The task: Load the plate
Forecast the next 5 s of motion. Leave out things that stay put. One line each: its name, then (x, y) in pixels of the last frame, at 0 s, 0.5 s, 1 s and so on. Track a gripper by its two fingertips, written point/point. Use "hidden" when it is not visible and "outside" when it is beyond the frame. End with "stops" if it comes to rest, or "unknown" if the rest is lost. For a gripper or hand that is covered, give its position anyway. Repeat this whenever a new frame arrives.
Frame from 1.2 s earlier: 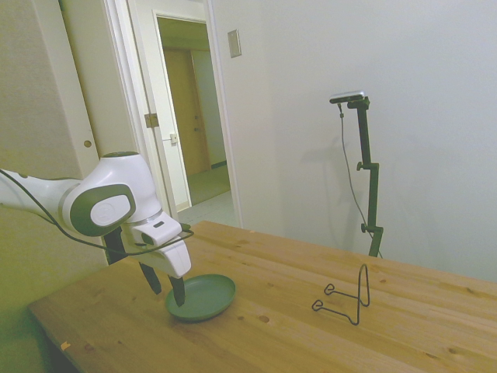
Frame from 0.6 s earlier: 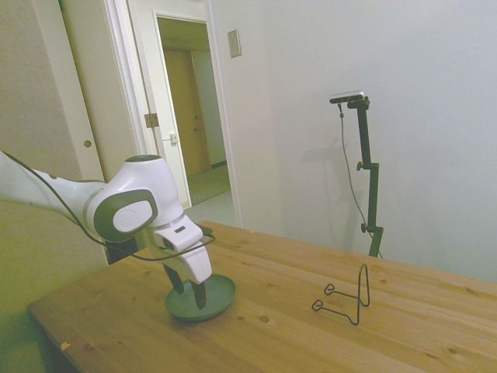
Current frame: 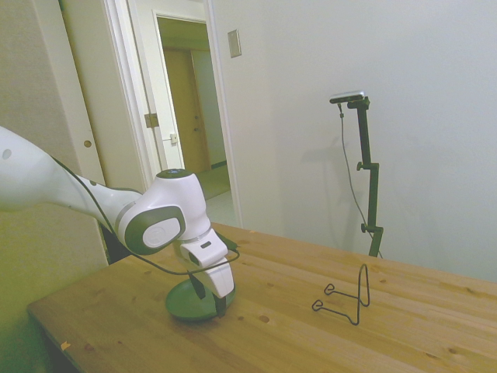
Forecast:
green plate: (200, 298) (200, 298) (200, 298) (200, 298) (199, 297) (197, 297) (200, 295) (209, 271) (235, 254) (284, 249) (323, 251)
gripper: (221, 312)/(203, 295) (221, 316)/(204, 298) (217, 314)/(201, 296) (217, 313)/(205, 300) (216, 312)/(210, 306) (215, 308)/(215, 308) (218, 296)/(218, 296) (221, 266)/(221, 266) (250, 230)/(250, 230) (300, 221)/(300, 221) (342, 221)/(342, 221)

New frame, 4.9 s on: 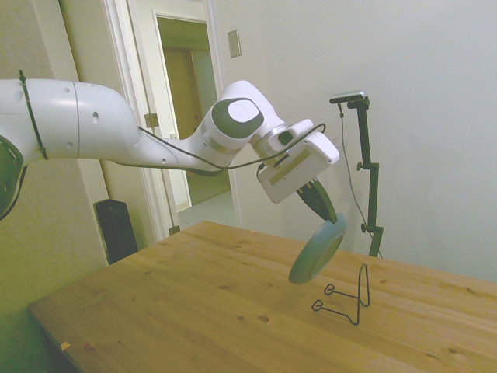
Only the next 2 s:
green plate: (318, 249) (343, 262) (345, 270) (343, 274) (343, 274)
gripper: (333, 219)/(333, 219) (362, 231)/(362, 231) (357, 239)/(357, 239) (356, 243)/(356, 243) (356, 243)/(355, 244)

